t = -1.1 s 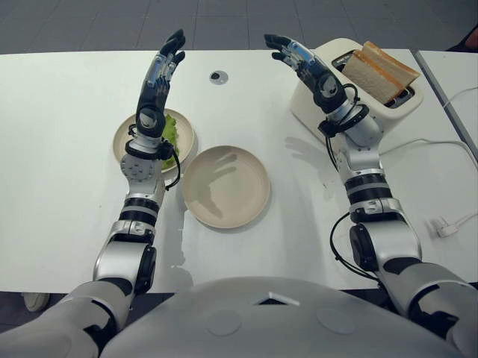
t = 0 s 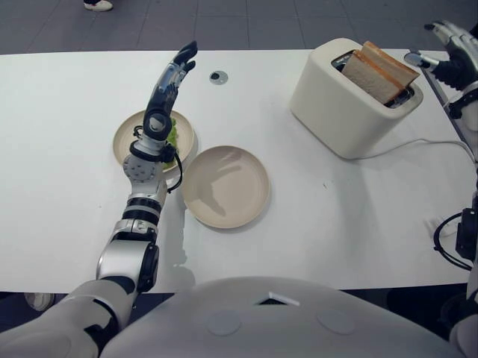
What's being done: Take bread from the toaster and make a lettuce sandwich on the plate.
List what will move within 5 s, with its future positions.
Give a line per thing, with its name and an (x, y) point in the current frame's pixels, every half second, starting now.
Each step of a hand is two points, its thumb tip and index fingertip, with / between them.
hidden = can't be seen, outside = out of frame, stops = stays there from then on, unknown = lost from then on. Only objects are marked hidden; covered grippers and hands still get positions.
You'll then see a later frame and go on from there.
bread slice: (388, 70) (387, 53) (354, 41) (240, 184) (229, 186) stops
green lettuce leaf: (158, 146) (158, 146) (158, 146) (157, 144) (180, 145) (207, 154) (216, 163) (217, 165) (217, 164) (217, 163) (218, 155)
left robot hand: (156, 122)/(195, 42) (155, 124)/(185, 51) (166, 140)/(162, 91) (165, 152)/(159, 127) (183, 151)/(188, 138) (216, 176)/(229, 144) (225, 186)/(243, 141) (220, 185)/(238, 139) (218, 185)/(234, 139) (216, 185)/(230, 139) (217, 166)/(223, 153)
right robot hand: (406, 57)/(426, 26) (403, 59)/(403, 39) (392, 37)/(401, 30) (247, 172)/(237, 153) (262, 134)/(235, 104) (282, 100)/(249, 61) (288, 96)/(252, 56) (287, 97)/(252, 57) (287, 98)/(252, 59) stops

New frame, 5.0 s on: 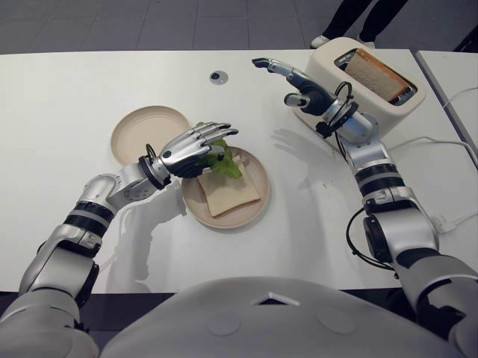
bread slice: (228, 186) (228, 186) (228, 186) (228, 186) (228, 186) (228, 186) (227, 186) (221, 179) (224, 172) (229, 165) (242, 117)
bread slice: (373, 78) (373, 78) (373, 78) (373, 78) (371, 69) (360, 22) (236, 181) (223, 174) (224, 166) (230, 159) (243, 112)
green lettuce leaf: (218, 155) (226, 178) (232, 196) (231, 195) (231, 195) (231, 195) (231, 196) (225, 189) (225, 180) (228, 172) (237, 123)
beige plate: (226, 186) (226, 186) (226, 186) (226, 186) (226, 186) (226, 186) (226, 186) (222, 178) (226, 170) (231, 161) (243, 115)
left robot hand: (217, 166)/(223, 153) (225, 194)/(242, 164) (225, 209)/(251, 164) (203, 182)/(224, 129) (198, 180)/(220, 127) (185, 172)/(209, 110) (152, 192)/(208, 124) (196, 210)/(233, 168) (204, 208)/(225, 181) (202, 199)/(209, 186) (214, 153)/(217, 143)
right robot hand: (285, 100)/(252, 61) (284, 101)/(251, 62) (300, 91)/(278, 50) (364, 57)/(385, 13) (372, 80)/(389, 56) (382, 13)/(396, 15) (239, 164)/(235, 148) (231, 163)/(227, 145) (247, 184)/(241, 171) (270, 210)/(262, 204) (250, 161)/(243, 157)

